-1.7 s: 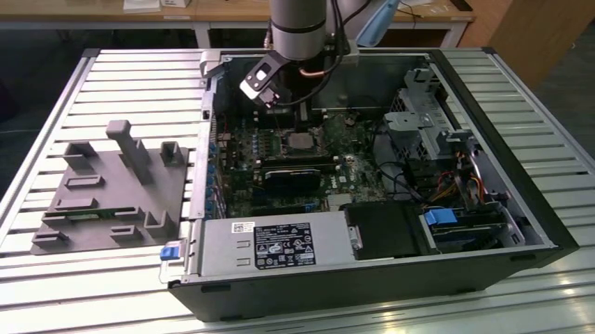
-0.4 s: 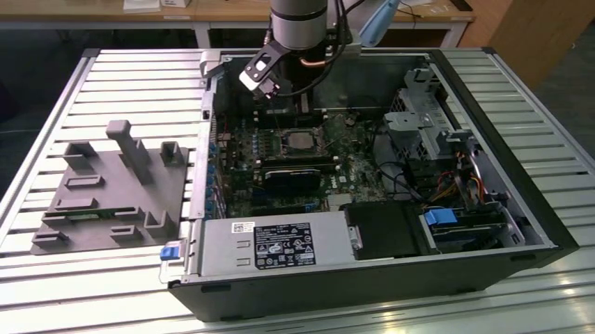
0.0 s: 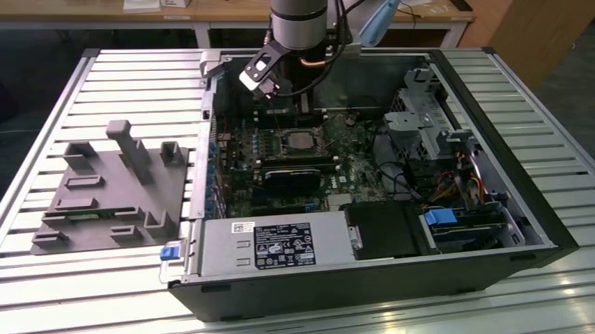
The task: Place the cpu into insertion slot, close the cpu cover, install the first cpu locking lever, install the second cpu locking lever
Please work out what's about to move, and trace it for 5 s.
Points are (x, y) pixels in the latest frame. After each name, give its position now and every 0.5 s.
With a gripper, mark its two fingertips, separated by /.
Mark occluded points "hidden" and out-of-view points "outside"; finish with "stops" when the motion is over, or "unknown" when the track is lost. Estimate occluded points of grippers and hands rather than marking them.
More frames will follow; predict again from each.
gripper: (305, 125)/(305, 125) (305, 125)/(305, 125) (305, 124)/(305, 124) (305, 121)/(305, 121) (305, 120)/(305, 119) (309, 119)/(309, 119) (314, 119)/(314, 119) (319, 119)/(319, 119) (325, 119)/(325, 119) (331, 119)/(331, 119) (337, 118)/(337, 118)

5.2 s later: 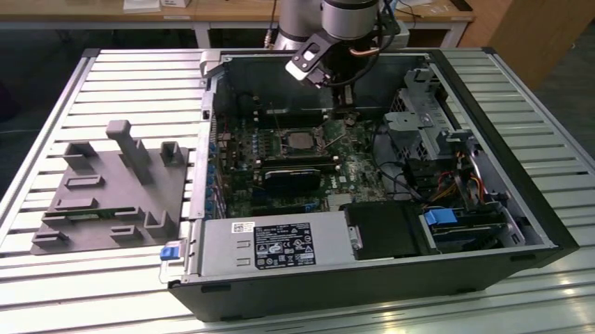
gripper: (340, 118)/(340, 118) (346, 118)/(346, 118) (351, 118)/(351, 118) (355, 118)/(355, 118) (357, 118)/(357, 118) (357, 120)/(357, 120) (357, 122)/(357, 122) (357, 124)/(357, 124) (356, 124)/(356, 124) (356, 125)/(356, 125) (350, 125)/(350, 125)

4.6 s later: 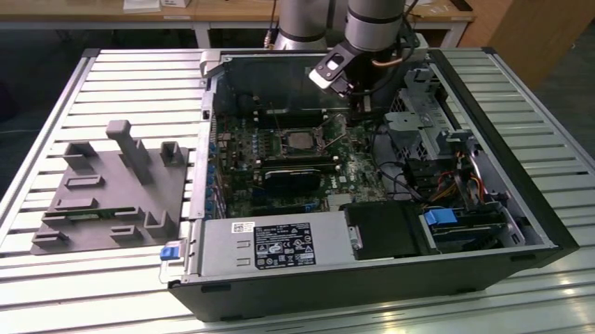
metal cpu locking lever: (333, 142) (332, 141) (331, 140) (330, 140) (328, 138) (324, 136) (320, 135) (316, 135) stops
gripper: (355, 125)/(355, 125) (349, 125)/(349, 125) (348, 125)/(348, 125) (346, 126)/(345, 125) (341, 126)/(341, 126) (337, 126)/(337, 126) (331, 126)/(331, 126) (328, 126)/(328, 126) (326, 126)/(326, 126) (324, 126)/(324, 126) (320, 127)/(320, 127)

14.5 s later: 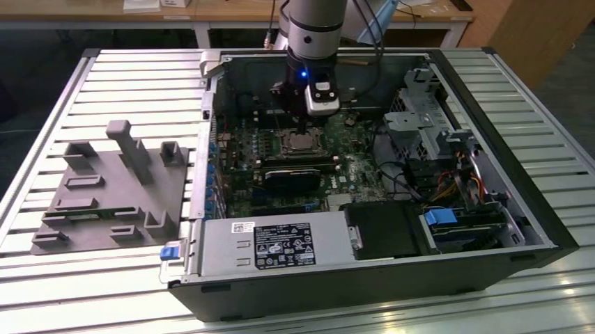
gripper: (304, 132)/(303, 132) (303, 132)/(303, 132) (303, 132)/(303, 132) (304, 132)/(304, 132) (304, 133)/(304, 133) (303, 134)/(303, 134) (303, 135)/(303, 135) (300, 136)/(300, 136) (297, 137)/(297, 137) (294, 138)/(294, 138) (292, 139)/(292, 139)

